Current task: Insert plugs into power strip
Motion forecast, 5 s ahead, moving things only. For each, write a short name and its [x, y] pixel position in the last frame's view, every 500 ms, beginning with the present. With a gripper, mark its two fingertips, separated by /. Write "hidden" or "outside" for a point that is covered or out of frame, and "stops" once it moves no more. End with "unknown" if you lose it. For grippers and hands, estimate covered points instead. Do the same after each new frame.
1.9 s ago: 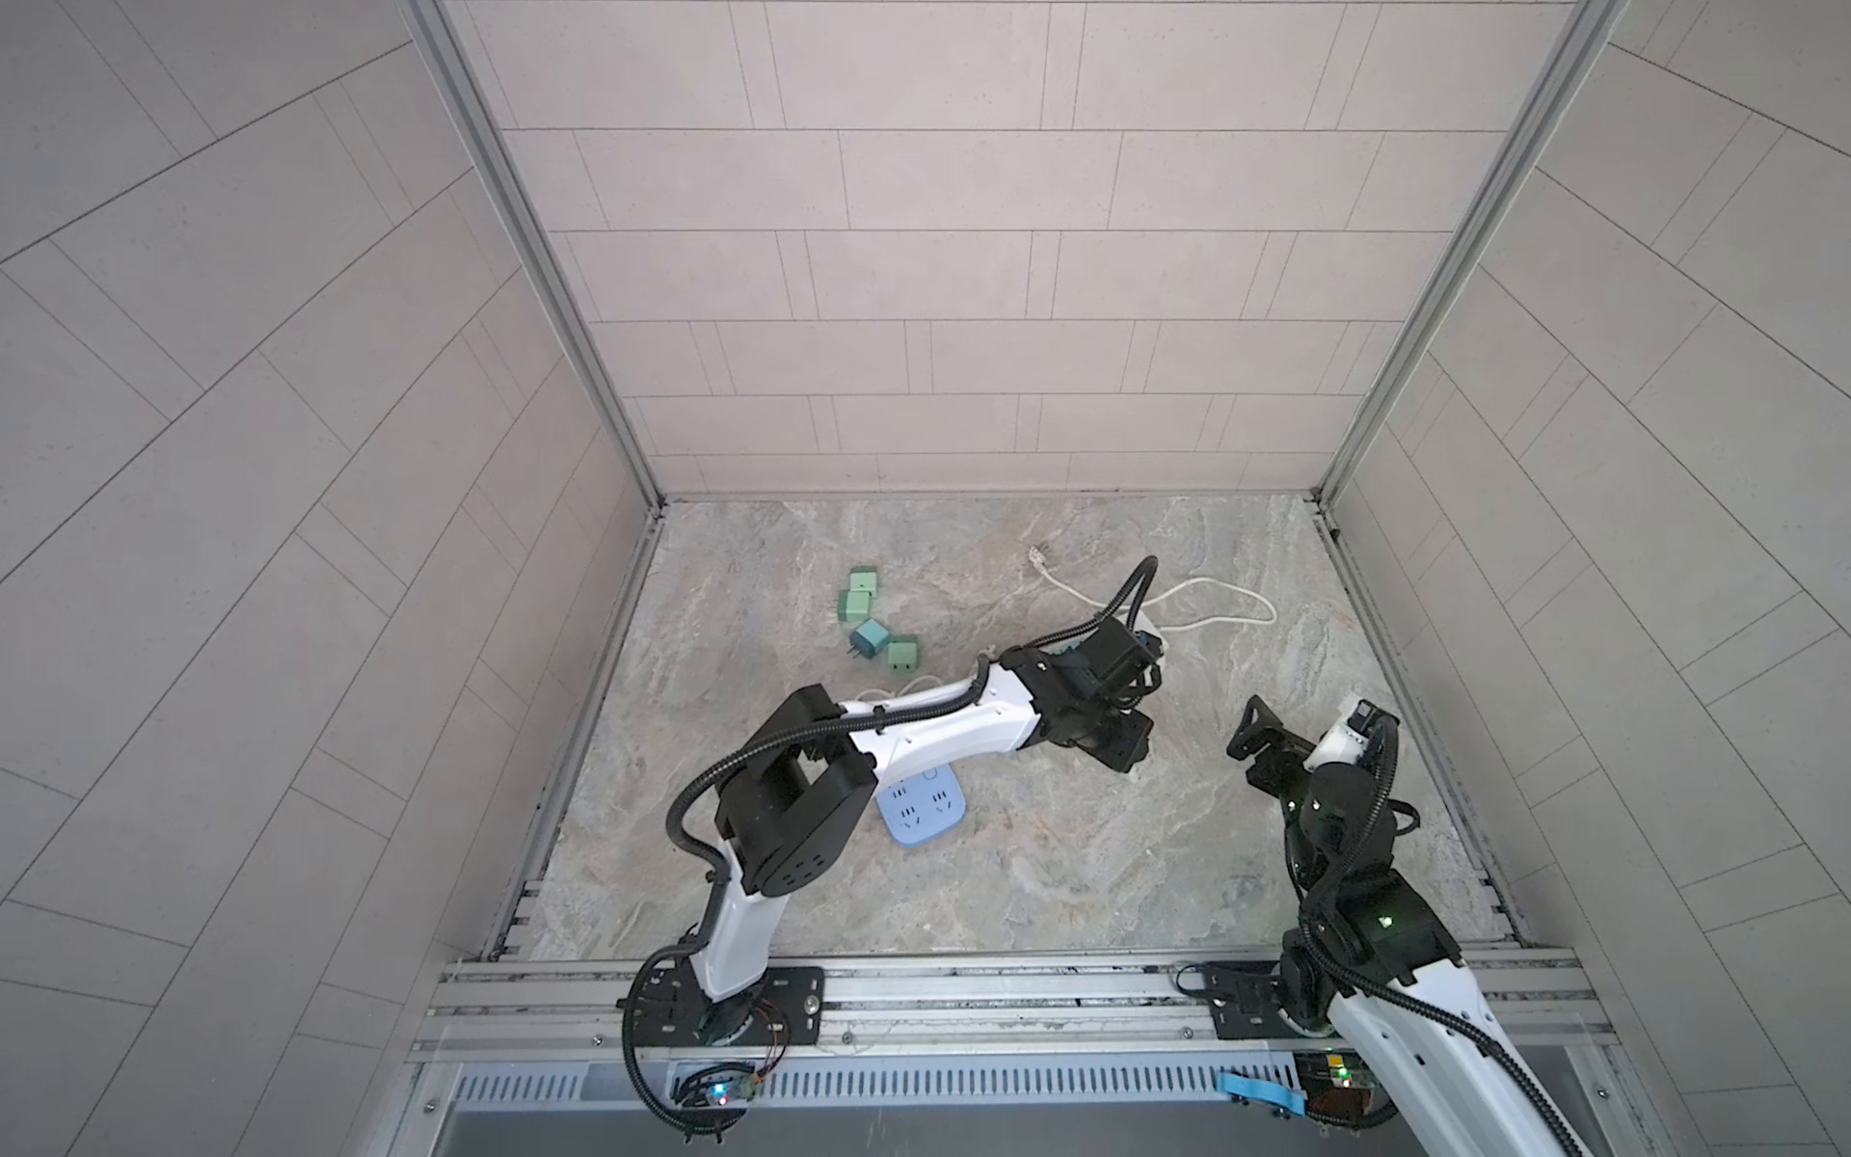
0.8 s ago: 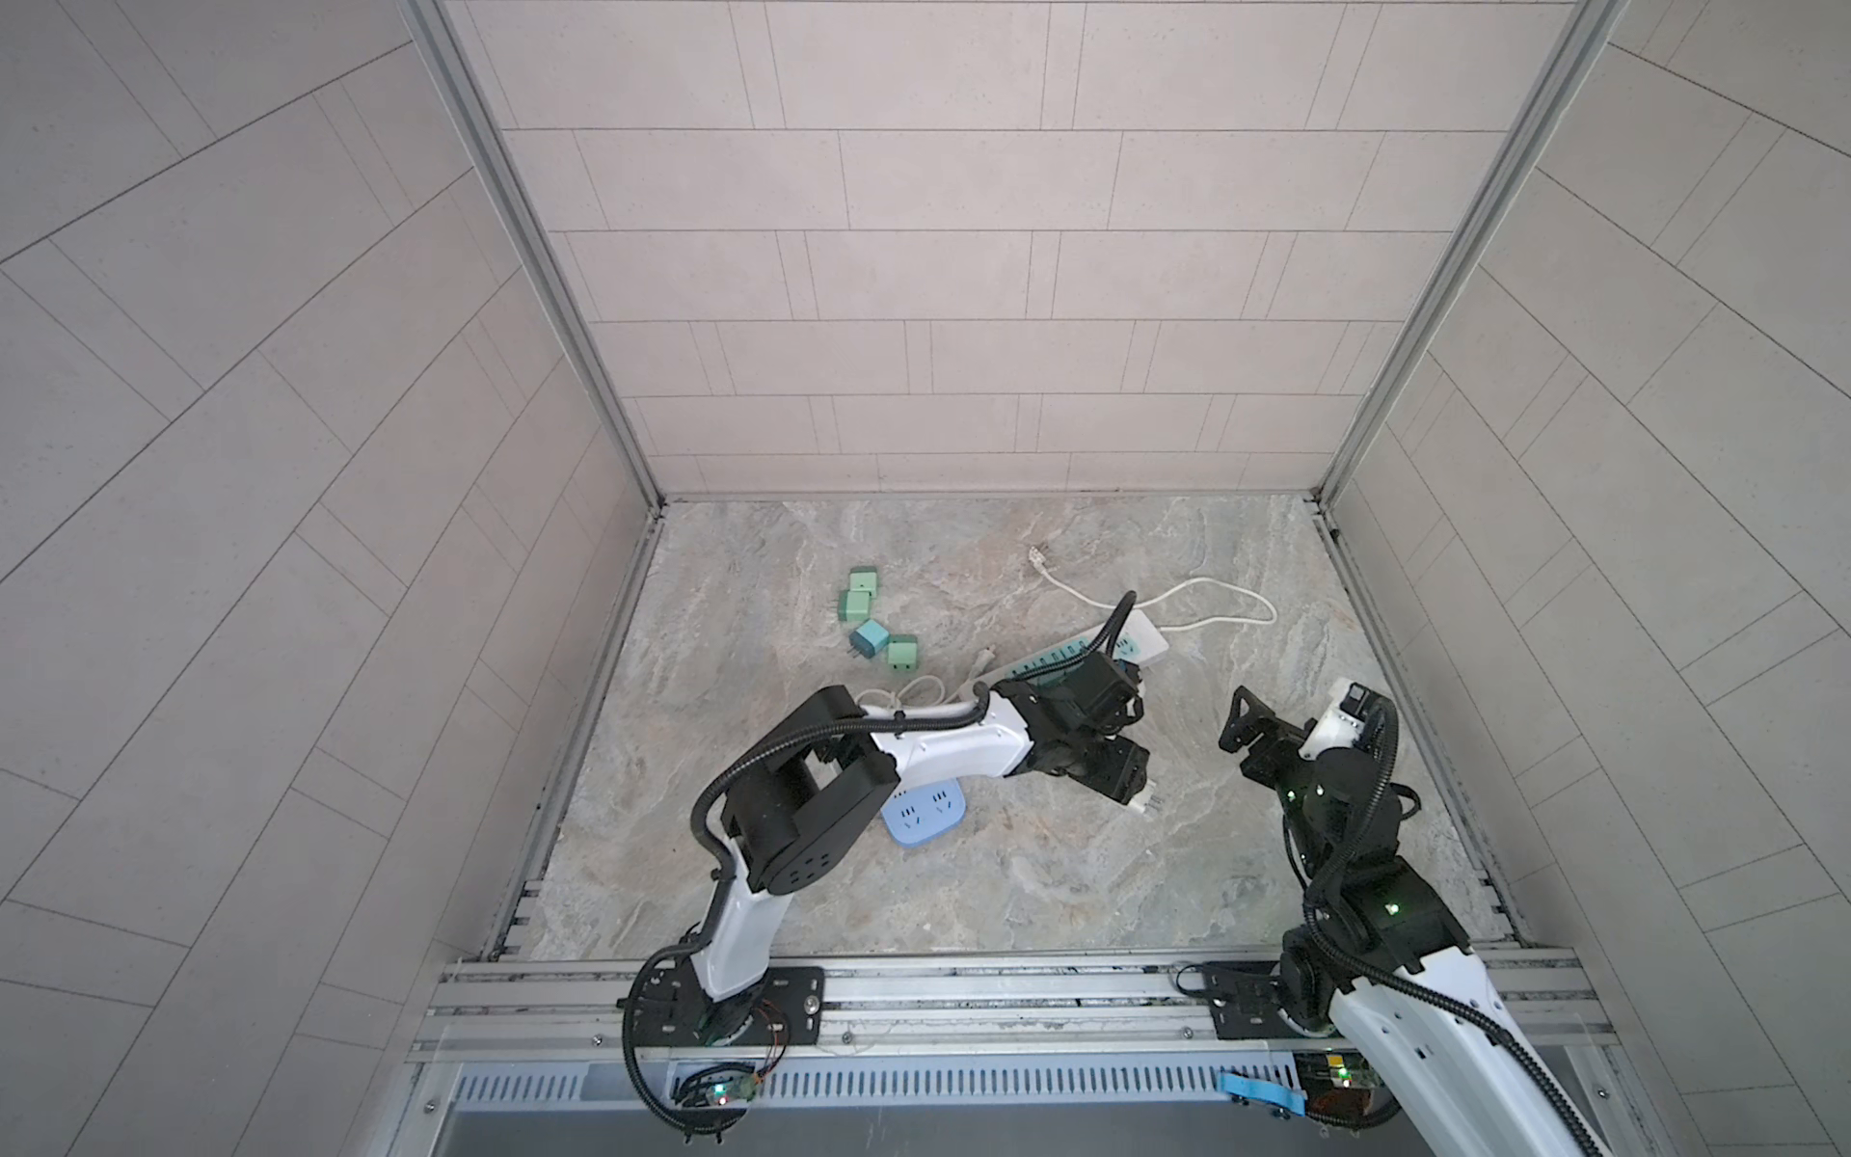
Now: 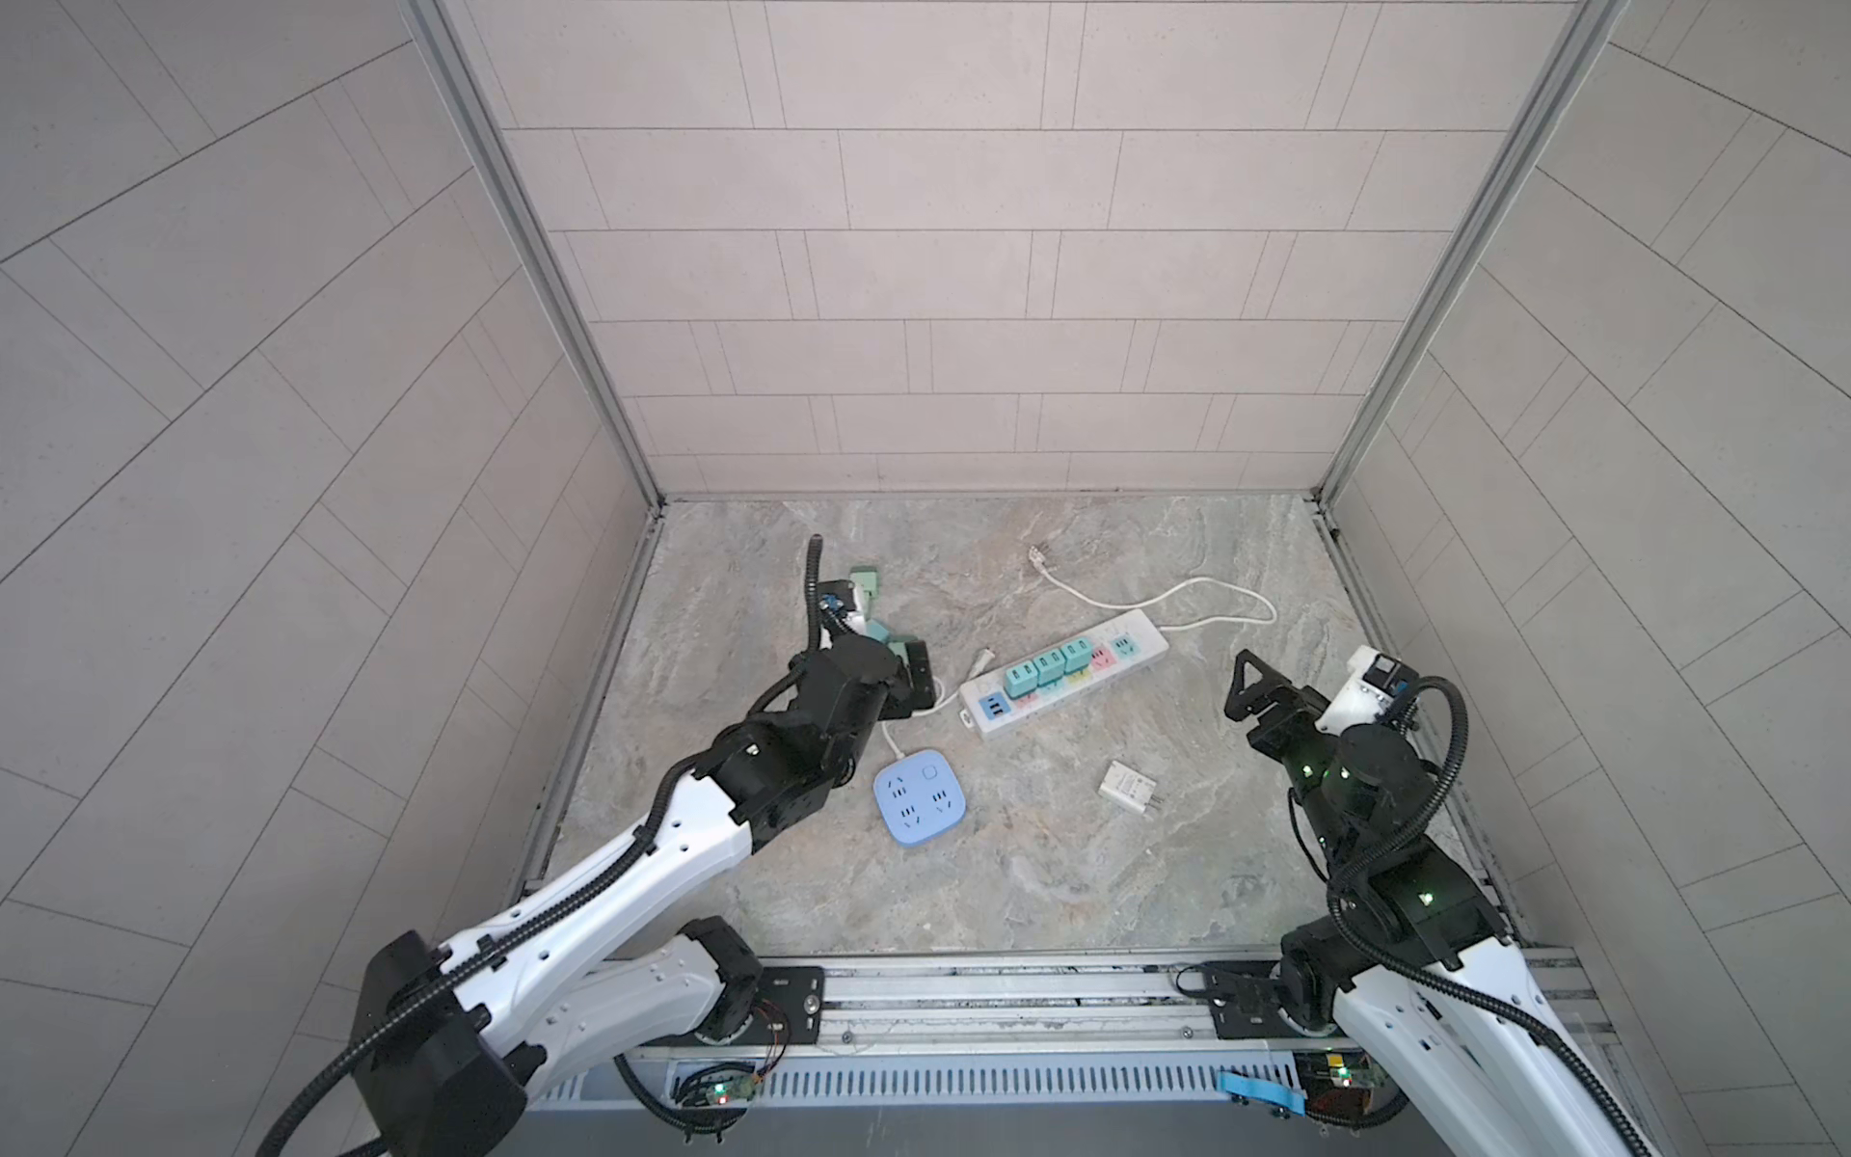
green plug adapter: [902, 654] [902, 654] hidden hidden hidden hidden hidden [1030, 671] [1034, 699] [1040, 722] [1043, 745]
left gripper: [894, 703]/[914, 659] [784, 720]/[781, 674] [777, 735]/[774, 691] [771, 749]/[768, 708] [774, 754]/[769, 712] [791, 748]/[776, 700] [812, 738]/[803, 691] [832, 728]/[835, 684] [868, 738]/[883, 687] [916, 761]/[940, 707] [957, 780]/[989, 732]
right gripper: [1226, 712]/[1244, 651] [975, 659]/[978, 619] [929, 659]/[931, 623] [883, 659]/[885, 627] [883, 664]/[890, 637] [894, 661]/[903, 637] [944, 665]/[960, 647] [1003, 673]/[1028, 660] [1015, 706]/[1046, 690] [1022, 733]/[1052, 711] [1025, 758]/[1045, 727]

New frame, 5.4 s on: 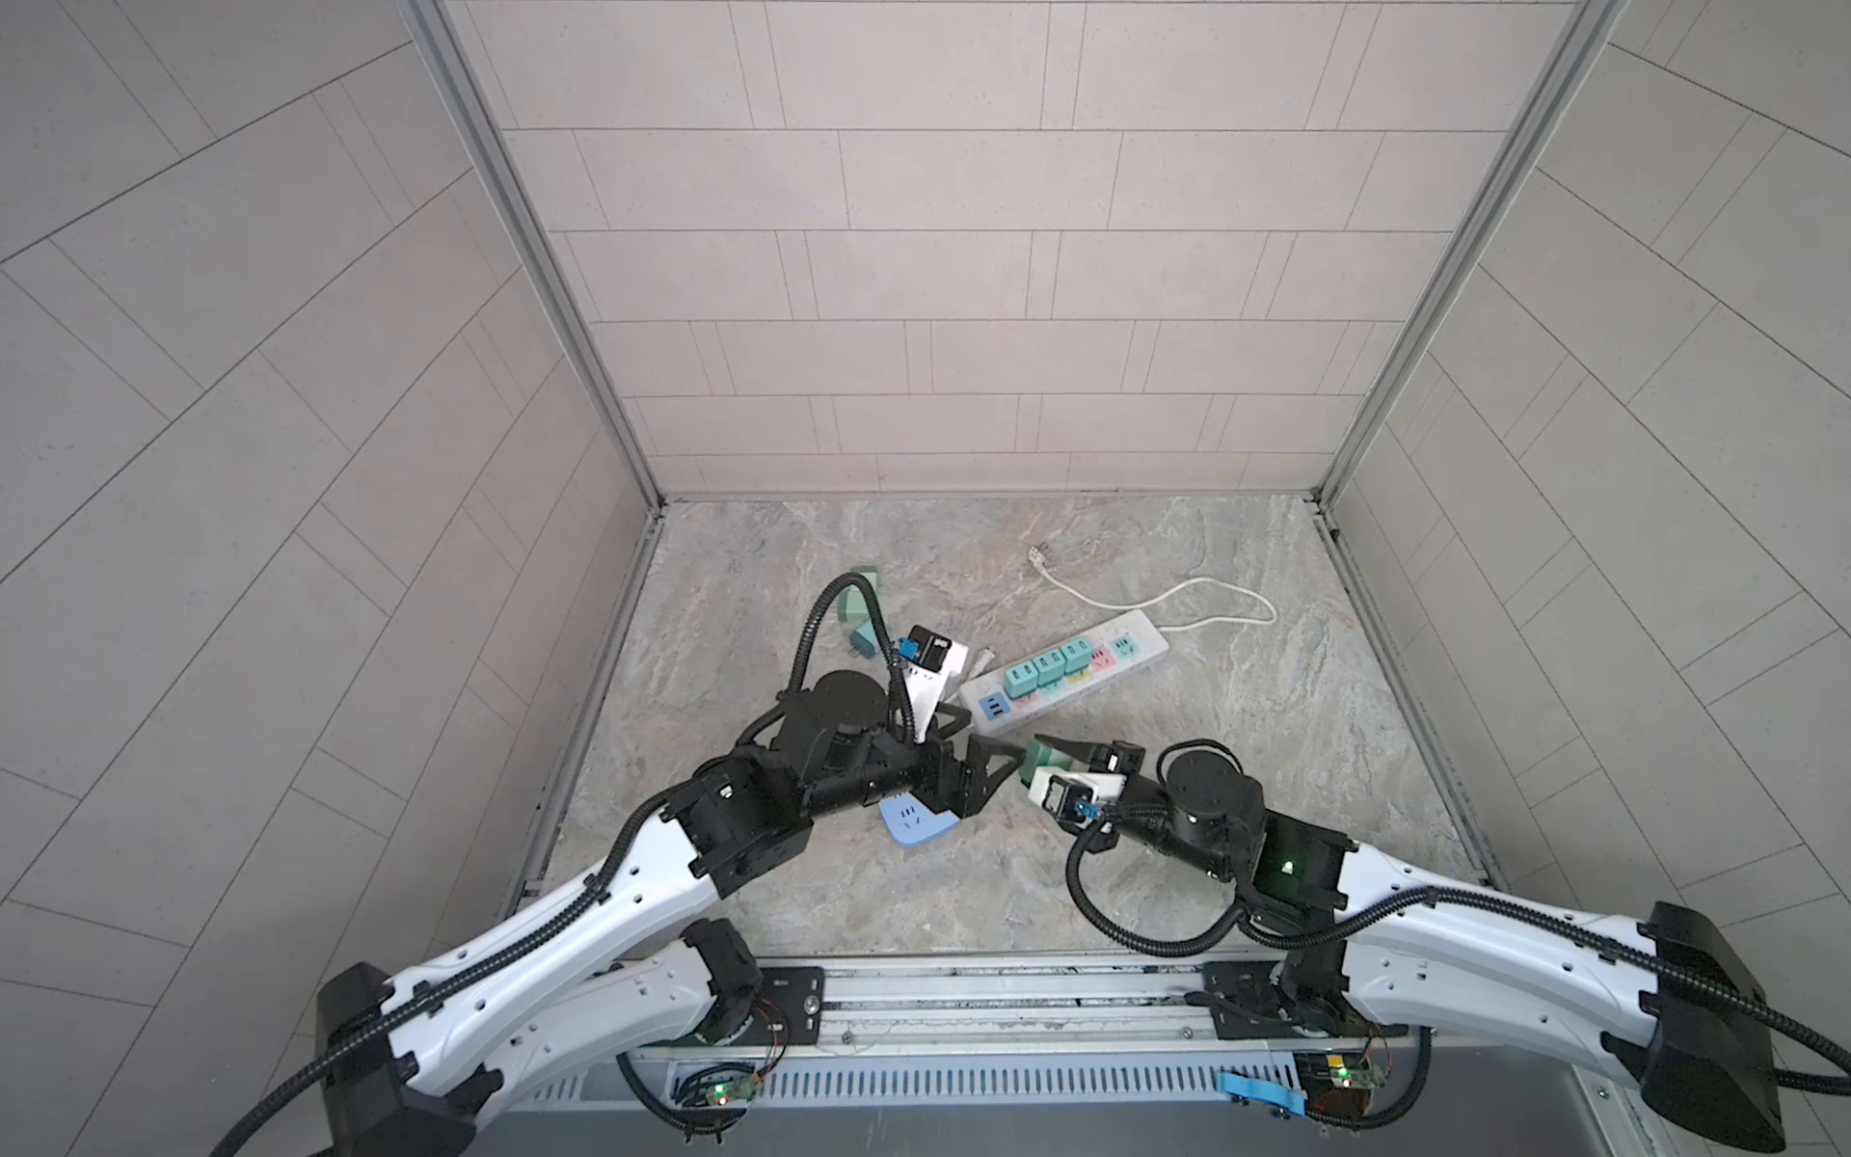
green plug adapter: [1044, 764] [1038, 755] [1044, 752] [1041, 749] [980, 677] [998, 683] [1016, 681] [1026, 674] [1031, 664] [1043, 653] [1079, 625]
left gripper: [989, 793]/[1027, 752] [1021, 795]/[1024, 743] [1027, 761]/[1032, 740] [1027, 755]/[1030, 738] [969, 700]/[966, 677] [983, 706]/[975, 691] [1008, 704]/[995, 695] [1020, 698]/[1006, 691] [1023, 689]/[1011, 681] [1033, 707]/[999, 666] [980, 687]/[907, 632]
right gripper: [1027, 778]/[1038, 740] [1024, 769]/[1030, 735] [1030, 769]/[1027, 729] [1021, 775]/[1024, 723] [1032, 758]/[1087, 674] [1111, 726]/[1093, 654] [1065, 691]/[1068, 658] [1043, 670]/[1054, 653] [1038, 658]/[1047, 641] [1046, 649]/[1051, 630] [1066, 634]/[1087, 611]

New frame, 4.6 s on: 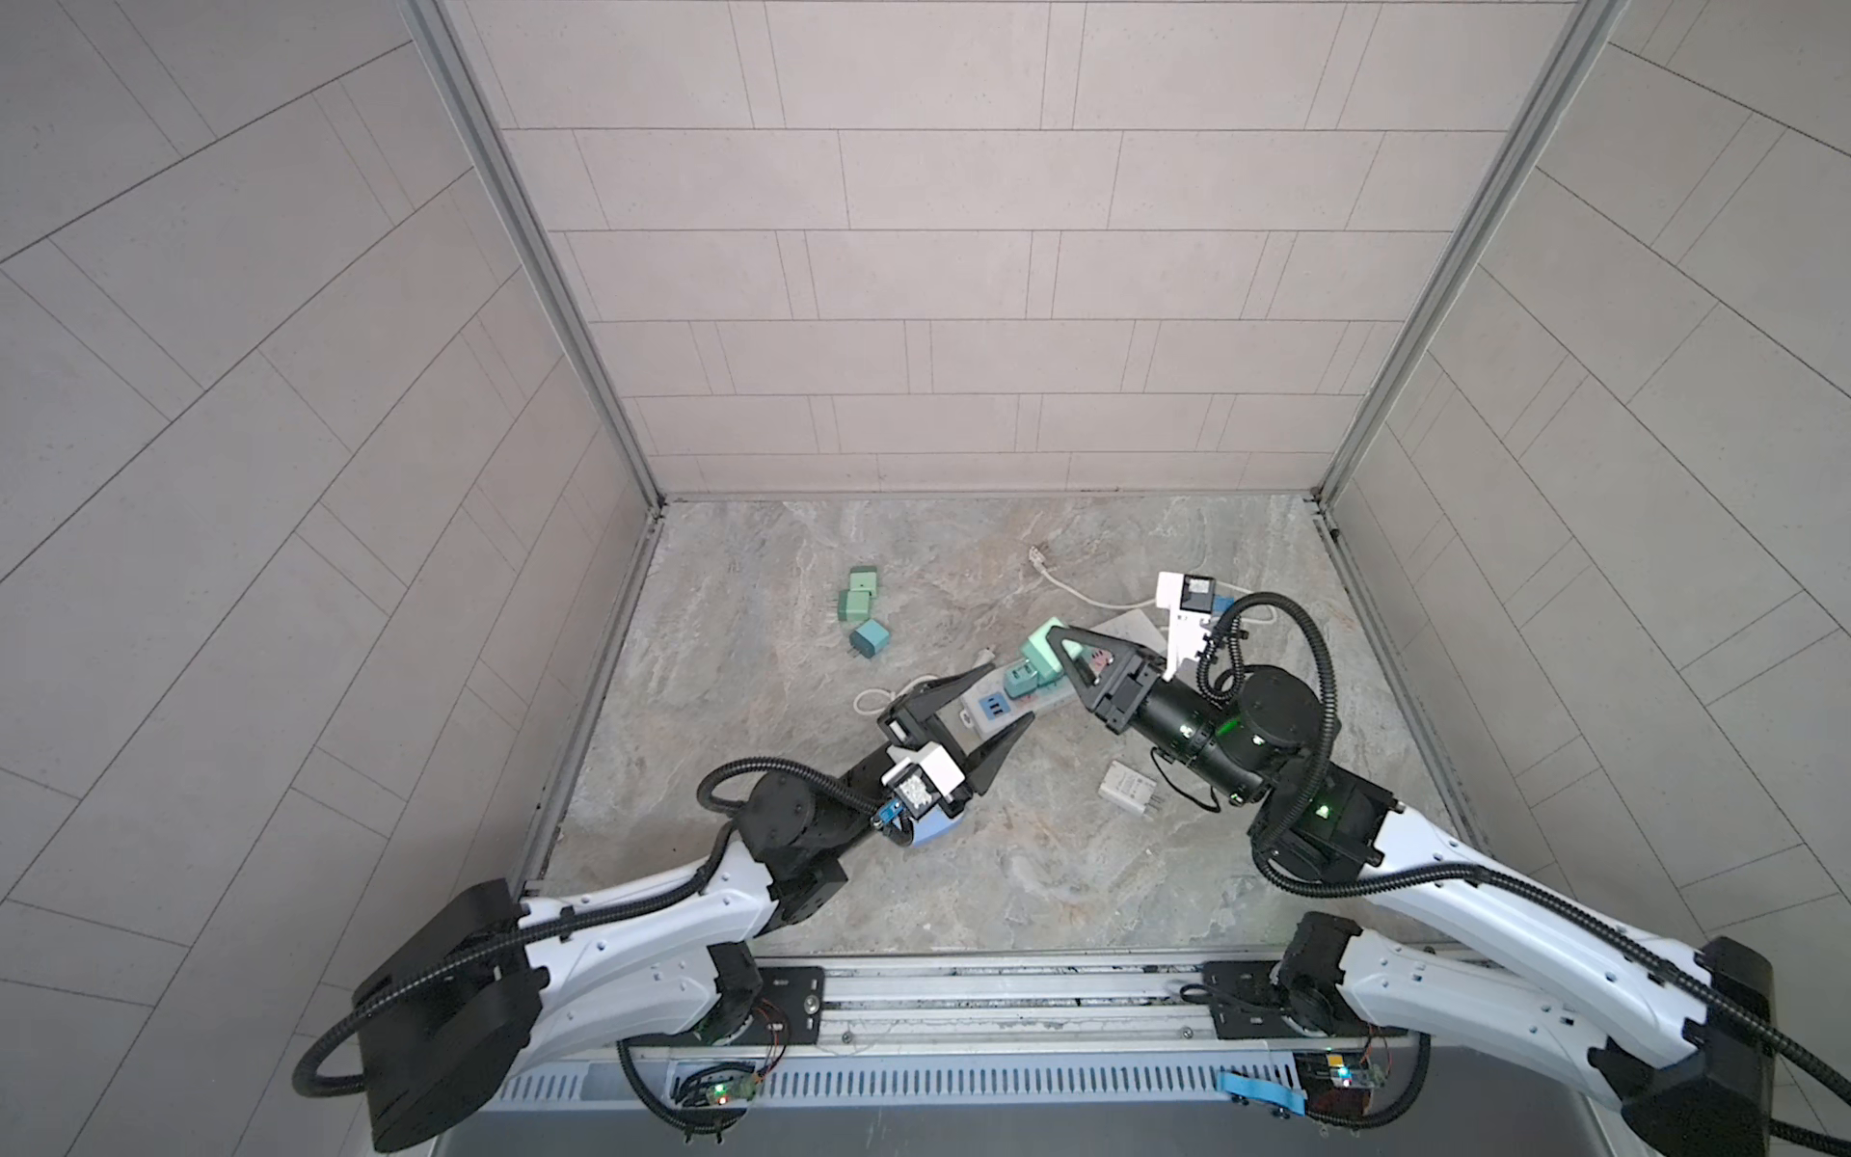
green plug adapter: [1047, 651] [1087, 619] [1137, 648] [1149, 671] [1149, 664] [1157, 648] [1192, 662] [1194, 674] [1191, 666] [1188, 658] [1181, 654]
left gripper: [1035, 714]/[995, 662] [966, 680]/[885, 625] [969, 717]/[899, 662] [1056, 669]/[1018, 620] [1120, 635]/[1091, 583] [1131, 674]/[1114, 607] [1134, 651]/[1105, 587] [1145, 691]/[1119, 622] [1145, 699]/[1124, 633] [1145, 707]/[1128, 644] [1130, 699]/[1113, 640]
right gripper: [1050, 648]/[1053, 628] [1070, 631]/[1096, 607] [1128, 665]/[1145, 631] [1143, 679]/[1140, 653] [1144, 671]/[1141, 644] [1154, 657]/[1151, 628] [1183, 677]/[1180, 645] [1186, 683]/[1183, 651] [1179, 677]/[1182, 646] [1172, 671]/[1181, 642] [1165, 668]/[1175, 639]

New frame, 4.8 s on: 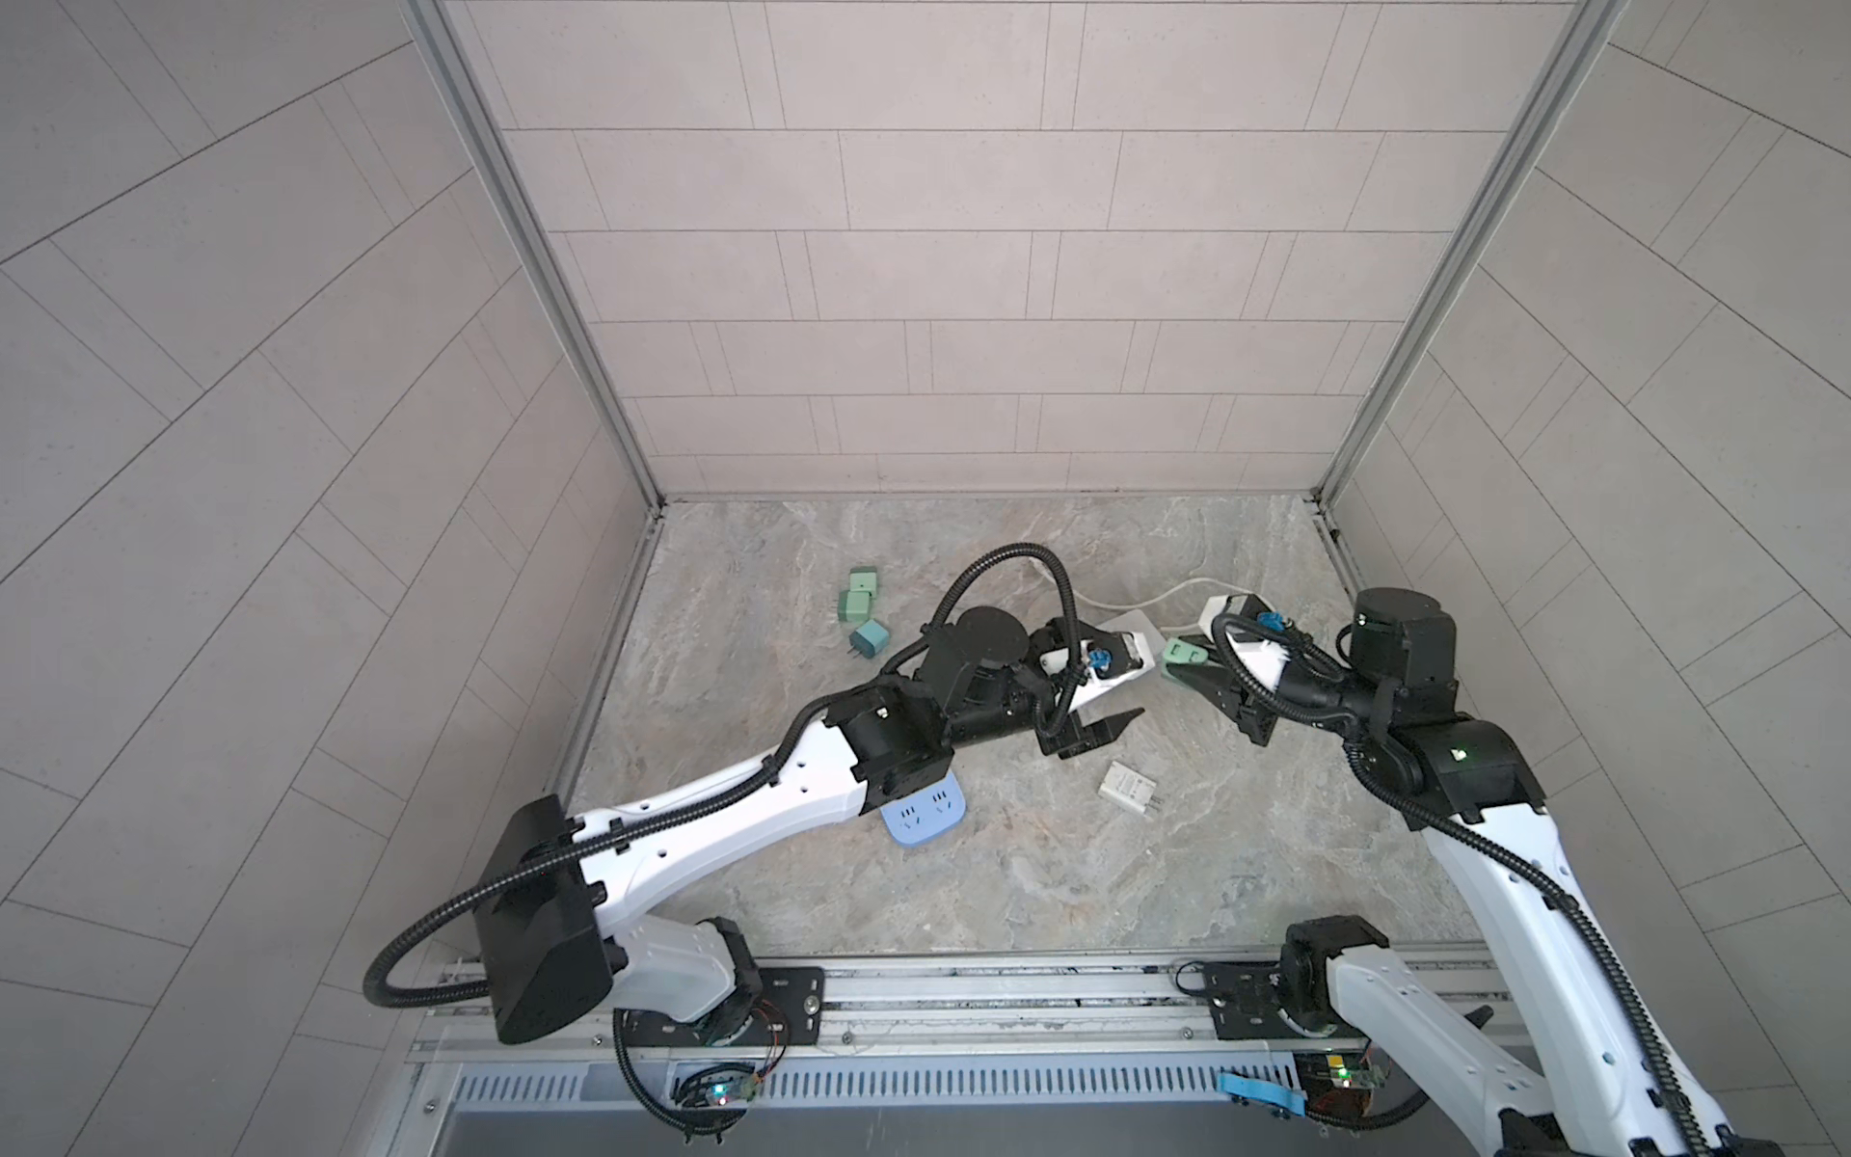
green plug adapter: [1186, 654] [1174, 654] [1163, 654] [1151, 654] [1203, 658] [1255, 662] [1236, 662] [1220, 674] [1256, 671] [1293, 668] [1303, 664]
long white power strip: [1064, 671] [1064, 671] [1064, 671] [1064, 671] [1064, 671] [1064, 671] [1066, 674] [1068, 683] [1070, 709] [1071, 734] [1073, 755]
left gripper: [1145, 712]/[1131, 651] [1107, 681]/[1087, 625] [1068, 650]/[1044, 599] [1030, 619]/[1001, 573] [1069, 628]/[1048, 594] [1108, 636]/[1096, 616] [1120, 657]/[1106, 631] [1133, 677]/[1114, 644] [1132, 676]/[1114, 638] stops
right gripper: [1168, 668]/[1180, 639] [1161, 667]/[1167, 638] [1153, 666]/[1155, 637] [1145, 665]/[1142, 636] [1195, 667]/[1197, 636] [1244, 668]/[1252, 636] [1226, 667]/[1231, 635] [1211, 676]/[1215, 645] [1246, 669]/[1258, 642] [1282, 662]/[1302, 639] [1290, 656]/[1315, 635]

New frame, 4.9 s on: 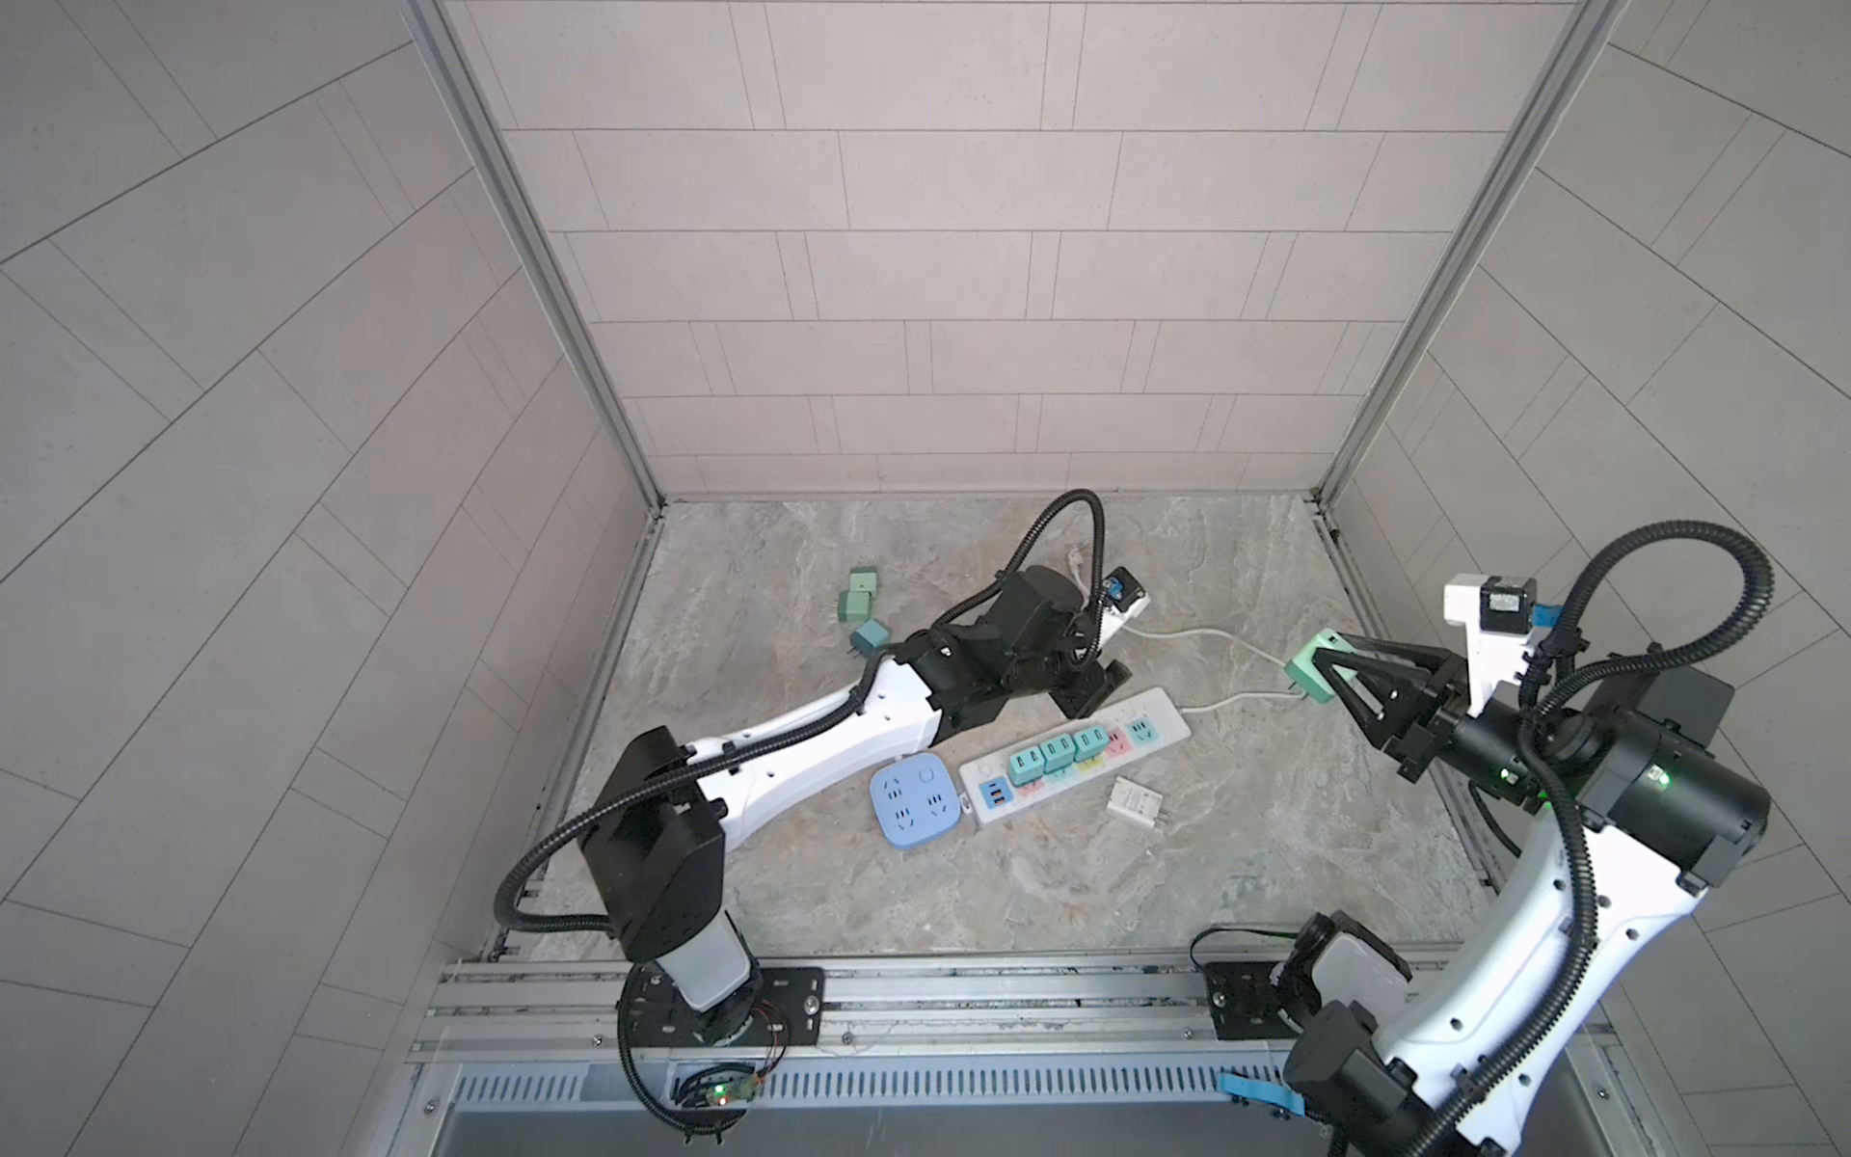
green plug adapter: [1322, 665] [1226, 657] [1130, 649] [1107, 644] [1121, 663] [1142, 700] [1144, 709] [1140, 706] [1141, 691] [1160, 659] [1182, 653]
left gripper: [1128, 674]/[1114, 628] [1116, 675]/[1098, 632] [1104, 677]/[1082, 636] [1034, 694]/[1004, 659] [1009, 710]/[975, 677] [1022, 720]/[987, 686] [1024, 720]/[989, 686] [1028, 720]/[995, 684] [1054, 706]/[1020, 669] [1106, 677]/[1067, 640] [1137, 671]/[1094, 631]
right gripper: [1310, 657]/[1336, 636] [1212, 651]/[1231, 631] [1113, 646]/[1126, 626] [1089, 643]/[1103, 623] [1109, 667]/[1114, 644] [1137, 709]/[1130, 682] [1138, 716]/[1131, 688] [1134, 710]/[1128, 686] [1135, 697]/[1129, 672] [1155, 666]/[1150, 639] [1176, 654]/[1174, 625]

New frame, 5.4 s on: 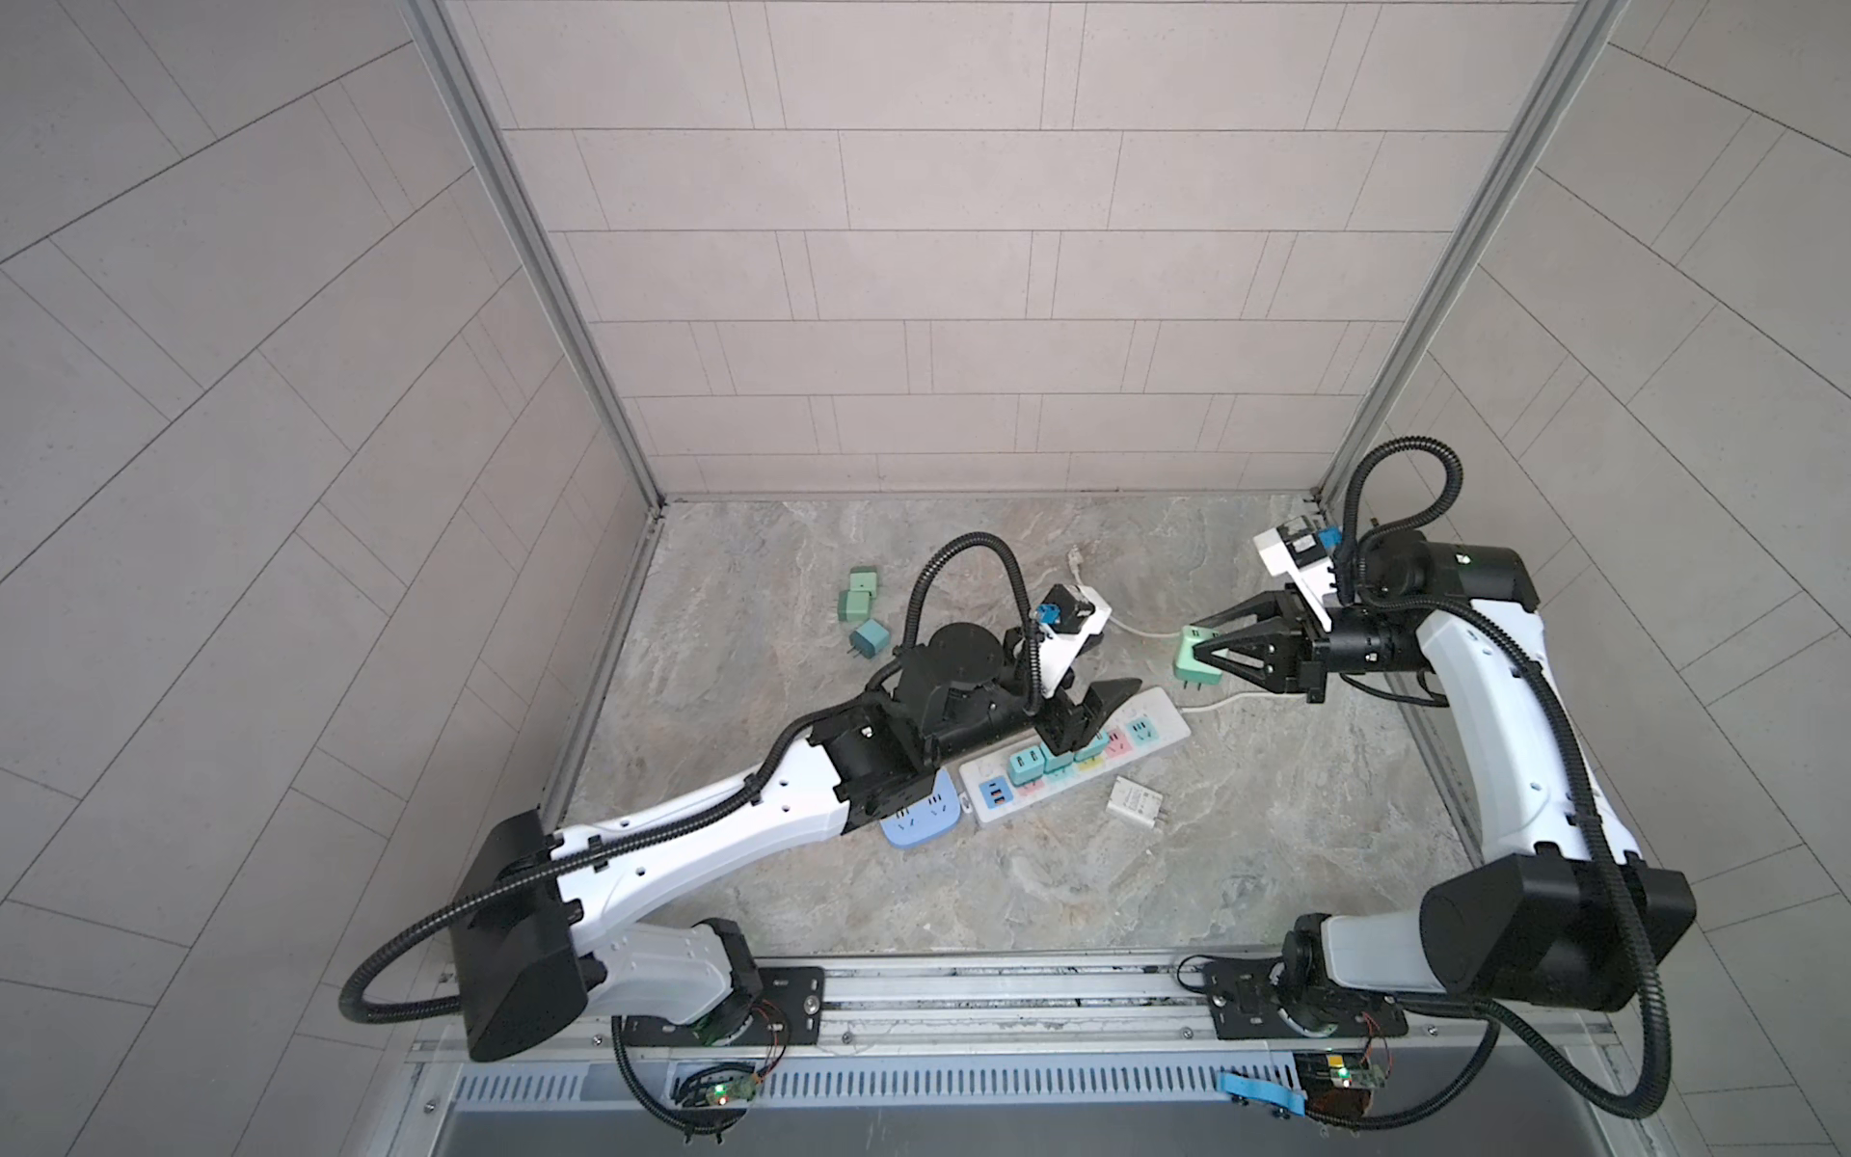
green plug adapter: [1197, 657] [1183, 679] [1168, 702] [1149, 720] [1116, 717] [1110, 713] [1094, 708] [1085, 717] [1073, 723] stops
left gripper: [1142, 683]/[1096, 636] [1136, 703]/[1101, 651] [1130, 724]/[1106, 665] [1124, 742]/[1110, 680] [1118, 747]/[1107, 694] [1111, 738]/[1101, 707] [1099, 728]/[1086, 713] [1087, 738]/[1076, 720] [1079, 746]/[1067, 726] stops
right gripper: [1192, 654]/[1192, 625] [1174, 682]/[1176, 651] [1157, 709]/[1161, 676] [1134, 732]/[1140, 697] [1099, 732]/[1107, 697] [1101, 730]/[1111, 690] [1117, 725]/[1129, 676] [1093, 735]/[1090, 686] [1087, 735]/[1064, 691] [1096, 726]/[1073, 680] [1080, 728]/[1060, 683]

